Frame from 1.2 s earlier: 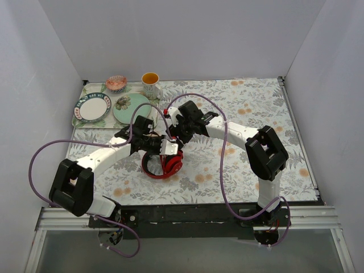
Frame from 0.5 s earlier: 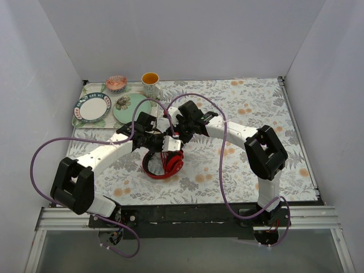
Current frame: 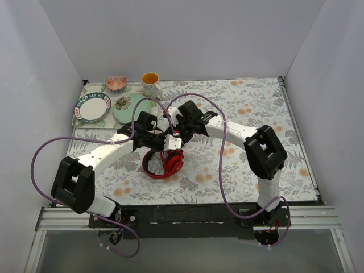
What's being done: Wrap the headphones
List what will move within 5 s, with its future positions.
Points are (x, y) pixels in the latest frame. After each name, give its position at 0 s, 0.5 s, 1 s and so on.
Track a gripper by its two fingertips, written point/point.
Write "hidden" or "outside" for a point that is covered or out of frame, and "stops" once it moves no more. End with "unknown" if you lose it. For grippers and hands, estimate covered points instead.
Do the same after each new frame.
robot's left gripper: (171, 148)/(171, 149) (169, 149)/(169, 151) (167, 150)/(167, 151) (165, 148)/(165, 154) (167, 148)/(167, 154) (165, 146)/(165, 152) (165, 143)/(165, 152) (162, 142)/(163, 152) (162, 137)/(164, 150) (112, 109)/(131, 117) (79, 151)/(99, 144)
robot's right gripper: (172, 147)/(179, 140) (172, 148)/(179, 140) (173, 148)/(179, 140) (173, 148)/(179, 140) (173, 147)/(179, 140) (169, 144)/(175, 136) (166, 146)/(172, 140) (163, 149)/(168, 144) (163, 149)/(168, 144) (189, 127)/(198, 122) (239, 124)/(256, 126)

